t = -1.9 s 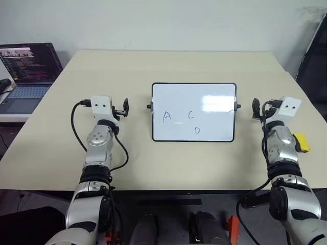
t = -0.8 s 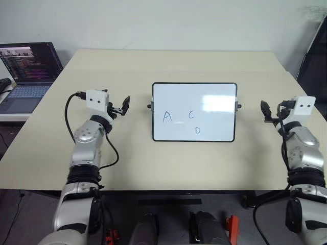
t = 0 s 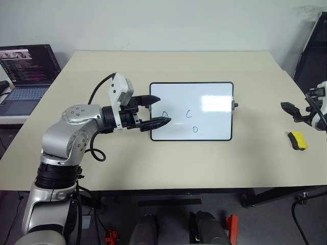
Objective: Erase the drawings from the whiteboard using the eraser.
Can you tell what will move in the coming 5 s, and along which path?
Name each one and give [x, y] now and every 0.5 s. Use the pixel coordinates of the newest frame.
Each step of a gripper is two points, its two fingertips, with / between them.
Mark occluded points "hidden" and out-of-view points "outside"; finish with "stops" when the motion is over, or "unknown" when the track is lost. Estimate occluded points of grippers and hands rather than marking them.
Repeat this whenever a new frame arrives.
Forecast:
yellow and black eraser: [299, 141] [299, 141] [298, 140] [296, 139] [295, 138] [294, 137] [289, 121] [278, 97] [269, 86] [249, 79] [215, 86]
left gripper: [160, 99]/[171, 119] [195, 109]/[204, 131] [218, 118]/[226, 142] [228, 121]/[235, 146] [227, 124]/[235, 149] [225, 125]/[232, 150] [187, 114]/[196, 137] [134, 107]/[145, 130] [123, 103]/[134, 127] stops
right gripper: [281, 103]/[306, 93] [284, 117]/[308, 102] [287, 129]/[309, 113] [288, 135]/[308, 124] [289, 138]/[301, 133] [289, 137]/[300, 134] [287, 124]/[297, 120] [276, 101]/[286, 96] [267, 91]/[278, 85] [247, 86]/[257, 77] [214, 93]/[221, 82]

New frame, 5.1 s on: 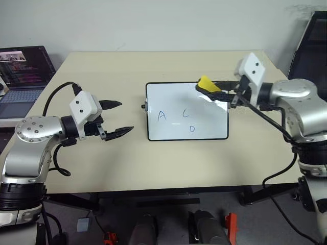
yellow and black eraser: [208, 87] [177, 101] [161, 108] [162, 105] [165, 121] [175, 120] [189, 107] [196, 102] [192, 103] [191, 100] [190, 109]
left gripper: [122, 104]/[134, 127] [123, 103]/[135, 126] [127, 108]/[138, 130] [126, 112]/[137, 133] [125, 110]/[137, 132] [125, 107]/[137, 130] [126, 105]/[138, 128] [130, 105]/[141, 128] [134, 107]/[144, 129] [135, 109]/[145, 131] [135, 109]/[145, 131]
right gripper: [208, 95]/[214, 83] [177, 108]/[181, 97] [161, 113]/[165, 102] [162, 111]/[164, 100] [165, 127]/[166, 116] [175, 126]/[177, 115] [190, 113]/[193, 102] [196, 108]/[200, 97] [192, 108]/[197, 98] [190, 106]/[195, 95] [191, 114]/[192, 103]

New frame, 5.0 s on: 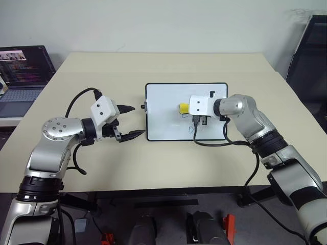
yellow and black eraser: [190, 109] [190, 122] [220, 122] [249, 122] [241, 116] [231, 108] [216, 103] [199, 110] [196, 117] [198, 135] [197, 129]
right gripper: [191, 114]/[192, 103] [192, 128]/[192, 117] [220, 128]/[223, 118] [249, 128]/[254, 118] [241, 122]/[246, 112] [231, 114]/[236, 104] [215, 110]/[220, 99] [199, 116]/[203, 105] [197, 122]/[199, 111] [200, 140]/[199, 129] [198, 135]/[198, 123]

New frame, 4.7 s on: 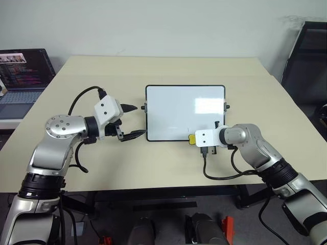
yellow and black eraser: [199, 139] [196, 123] [207, 107] [238, 91] [269, 75] [286, 98] [285, 120] [283, 133] [282, 133] [285, 134] [285, 134]
left gripper: [137, 108]/[147, 131] [138, 108]/[148, 130] [148, 106]/[157, 128] [170, 103]/[180, 127] [193, 100]/[203, 125] [211, 102]/[222, 126] [214, 103]/[226, 126] [176, 85]/[195, 102] [108, 77]/[136, 82] [100, 112]/[128, 111] [104, 118]/[132, 117]
right gripper: [200, 144]/[199, 133] [197, 128]/[197, 117] [207, 113]/[209, 102] [235, 98]/[242, 89] [264, 84]/[275, 76] [280, 105]/[293, 97] [278, 124]/[292, 112] [268, 125]/[287, 112] [249, 109]/[276, 102] [239, 111]/[265, 111] [236, 114]/[262, 115]

